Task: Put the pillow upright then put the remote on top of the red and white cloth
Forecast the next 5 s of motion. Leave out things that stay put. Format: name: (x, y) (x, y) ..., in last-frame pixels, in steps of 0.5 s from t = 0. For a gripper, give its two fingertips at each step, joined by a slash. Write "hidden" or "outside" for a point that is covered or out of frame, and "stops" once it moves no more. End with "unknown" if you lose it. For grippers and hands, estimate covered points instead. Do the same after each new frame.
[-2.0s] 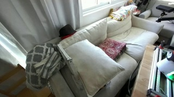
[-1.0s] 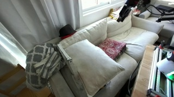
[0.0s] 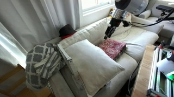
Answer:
beige square pillow: (91, 65) (91, 65) (91, 65) (91, 65) (91, 65) (90, 64) (89, 63) (89, 62) (89, 61) (87, 61) (84, 60)
gripper: (109, 38)/(105, 39) (105, 41)/(101, 41) (104, 45)/(101, 44) (104, 50)/(100, 50) (100, 53)/(97, 52) (97, 51)/(96, 51) (94, 48)/(93, 48) (88, 45)/(88, 45) (83, 44)/(82, 44) (79, 44)/(79, 44) (76, 43)/(76, 43)

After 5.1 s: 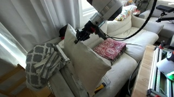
beige square pillow: (84, 60) (84, 59) (83, 57) (83, 58) (83, 62) (82, 62) (82, 63) (83, 63) (85, 61) stops
gripper: (76, 43)/(75, 43) (76, 42)/(75, 42) (75, 40)/(74, 40) (75, 41)/(75, 41) (73, 48)/(72, 48) (74, 49)/(69, 48) (75, 46)/(68, 45) (78, 42)/(70, 43) (80, 41)/(72, 41) (80, 44)/(74, 43) (79, 44)/(77, 44)

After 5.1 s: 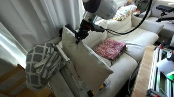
beige square pillow: (85, 60) (86, 56) (85, 56) (83, 58) (81, 60) (79, 61) stops
gripper: (78, 44)/(77, 44) (79, 39)/(79, 39) (79, 39)/(78, 39) (78, 41)/(77, 41) (73, 46)/(72, 46) (73, 47)/(65, 47) (77, 42)/(67, 40) (86, 37)/(78, 37) (95, 42)/(89, 45) (96, 46)/(91, 50) (96, 51)/(91, 55)

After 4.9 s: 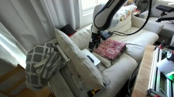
black remote control: (90, 59) (90, 59) (90, 59) (90, 59) (90, 59) (91, 58) (93, 53) (97, 48) (100, 48) (101, 49) (103, 50)
gripper: (96, 48)/(91, 52) (94, 55)/(90, 60) (94, 56)/(89, 61) (93, 57)/(88, 61) (92, 57)/(89, 61) (91, 58)/(89, 60) (92, 53)/(90, 55) (99, 48)/(97, 50) (101, 48)/(99, 50) (101, 48)/(99, 50) (105, 49)/(103, 51)

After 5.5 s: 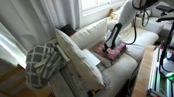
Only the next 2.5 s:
gripper: (105, 51)/(104, 53) (104, 52)/(103, 54) (104, 47)/(101, 50) (109, 43)/(106, 46) (115, 38)/(111, 42) (118, 34)/(115, 38)

